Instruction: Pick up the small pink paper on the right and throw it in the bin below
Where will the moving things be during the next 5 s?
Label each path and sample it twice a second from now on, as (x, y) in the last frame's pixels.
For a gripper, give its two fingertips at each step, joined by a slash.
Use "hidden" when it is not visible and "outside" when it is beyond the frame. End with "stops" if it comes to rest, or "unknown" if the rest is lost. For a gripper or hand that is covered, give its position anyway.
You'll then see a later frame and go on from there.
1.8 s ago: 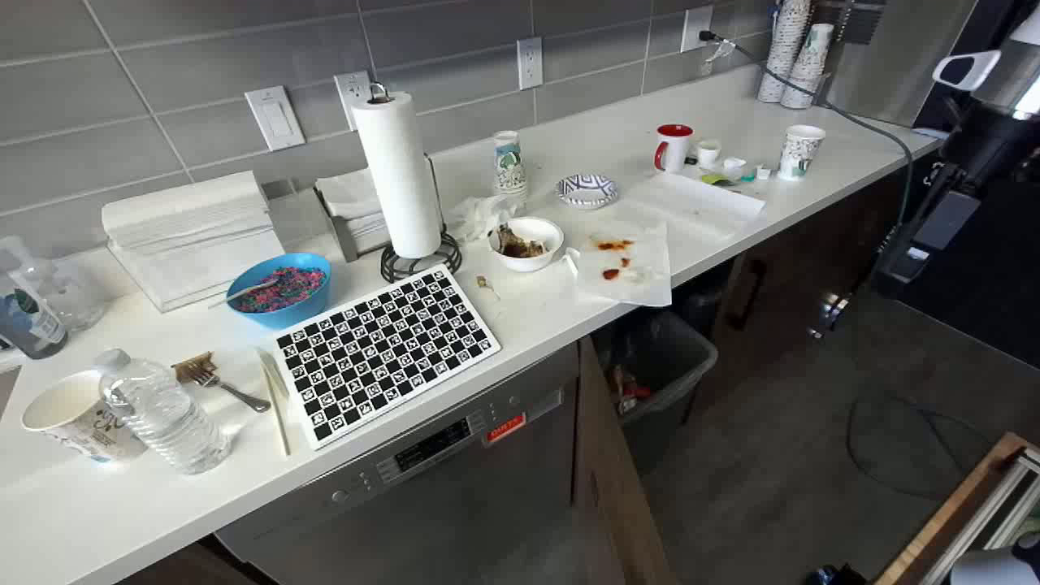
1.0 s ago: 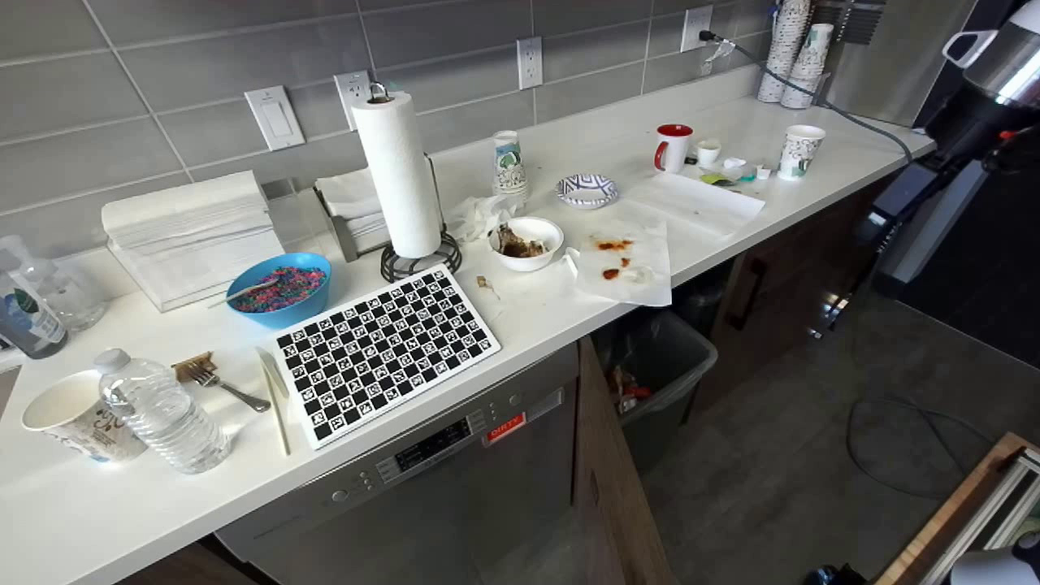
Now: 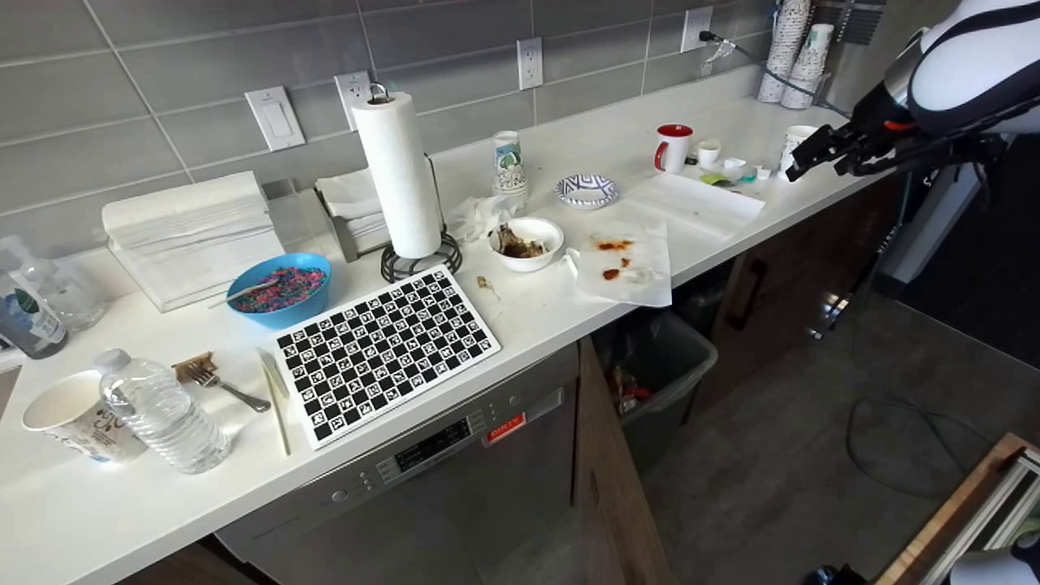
gripper: (834, 170)/(790, 177) (834, 170)/(791, 176) (838, 152)/(798, 164) (800, 159)/(774, 174) (786, 161)/(765, 176) (801, 141)/(769, 159) (793, 165)/(758, 180) (777, 165)/(743, 177) (767, 173)/(733, 183) stops

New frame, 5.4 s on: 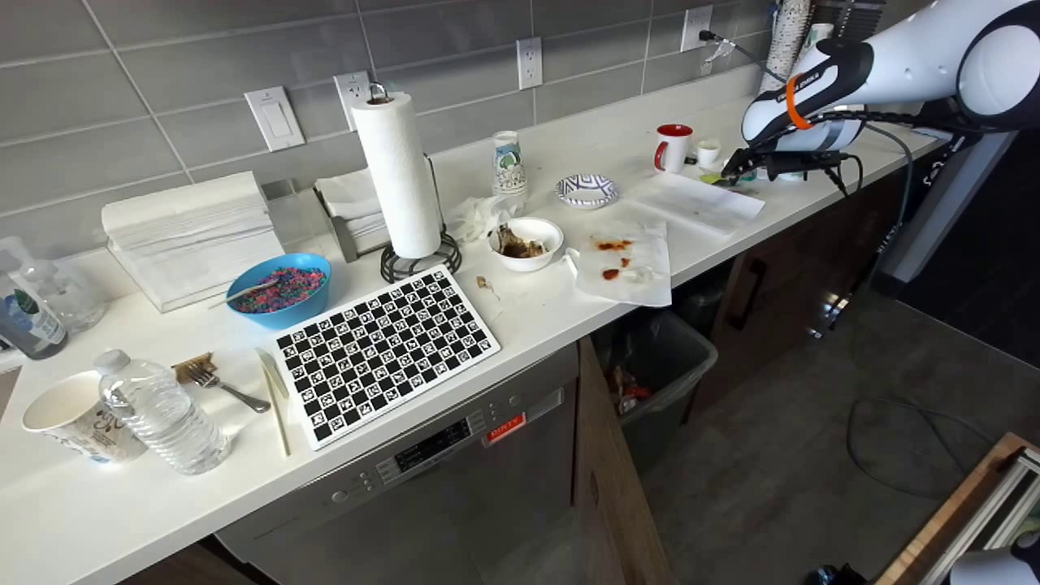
small pink paper: (736, 192) (736, 192) (736, 192) (737, 192) (739, 193) (740, 192) (741, 190) (747, 169) (759, 145) (766, 162) (771, 183)
gripper: (768, 179)/(733, 184) (769, 179)/(733, 184) (765, 186)/(730, 191) (759, 189)/(732, 192) (751, 192)/(737, 194) (745, 192)/(744, 192) (749, 189)/(748, 189) (754, 163)/(753, 164) (766, 145)/(765, 146) (776, 155)/(776, 155) (781, 184)/(780, 184)

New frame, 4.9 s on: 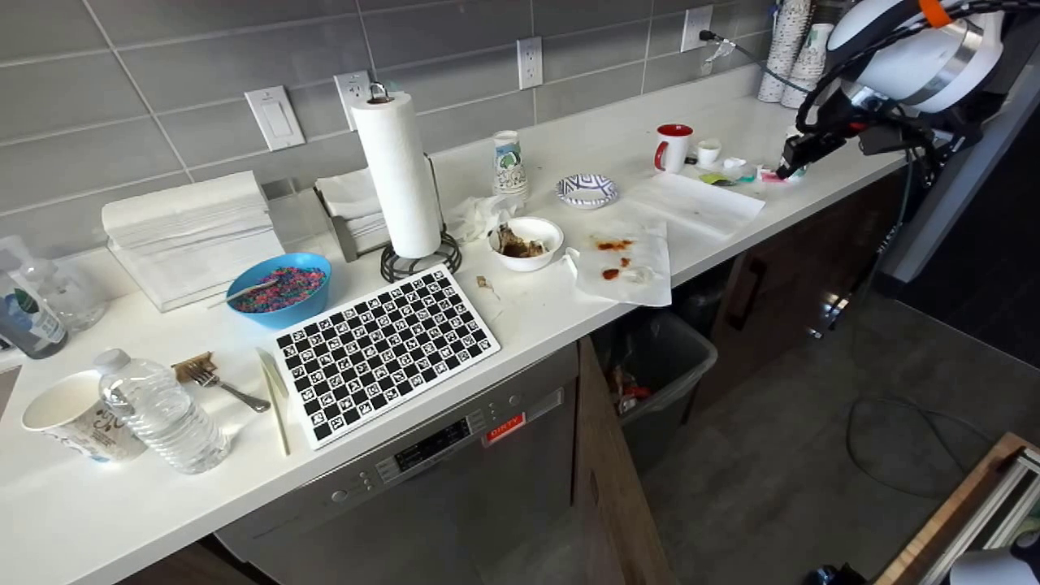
small pink paper: (772, 177) (771, 202) (757, 219) (734, 236) (711, 252) (716, 274) (703, 286) (690, 289) (685, 311) (684, 329) (677, 334)
gripper: (781, 179)/(780, 179) (779, 207)/(779, 207) (780, 207)/(779, 207) (721, 223)/(721, 224) (704, 249)/(704, 250) (719, 270)/(719, 270) (705, 283)/(705, 284) (694, 284)/(694, 285) (689, 304)/(688, 305) (687, 325)/(687, 326) (681, 331)/(680, 332)

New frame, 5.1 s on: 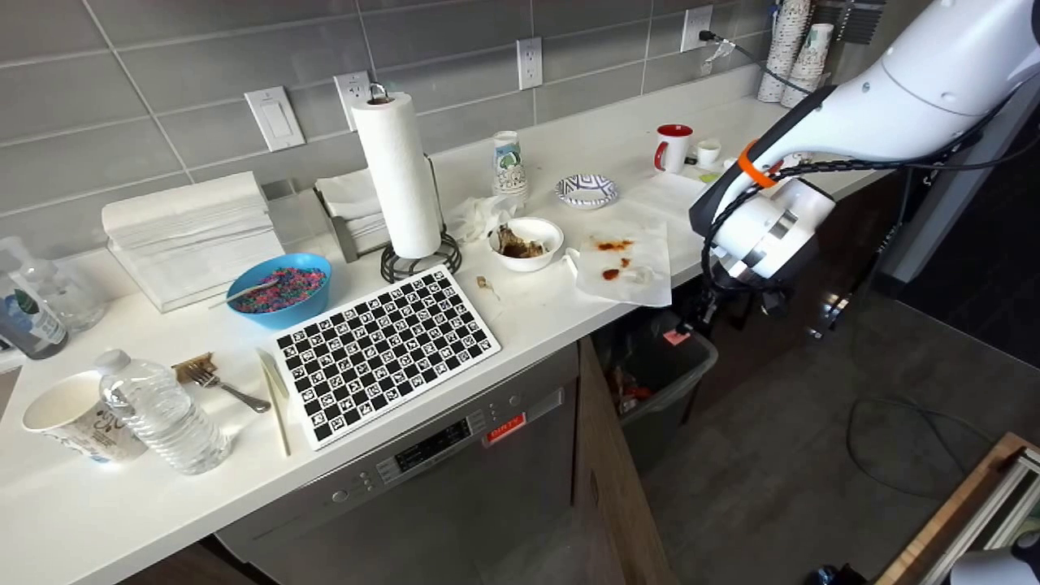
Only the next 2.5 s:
small pink paper: (676, 335) (665, 342) (653, 337) (652, 335) (659, 334) (665, 333)
gripper: (679, 332)/(679, 332) (667, 340)/(667, 340) (656, 335)/(655, 336) (652, 333)/(652, 334) (658, 331)/(658, 332) (677, 341)/(676, 341)

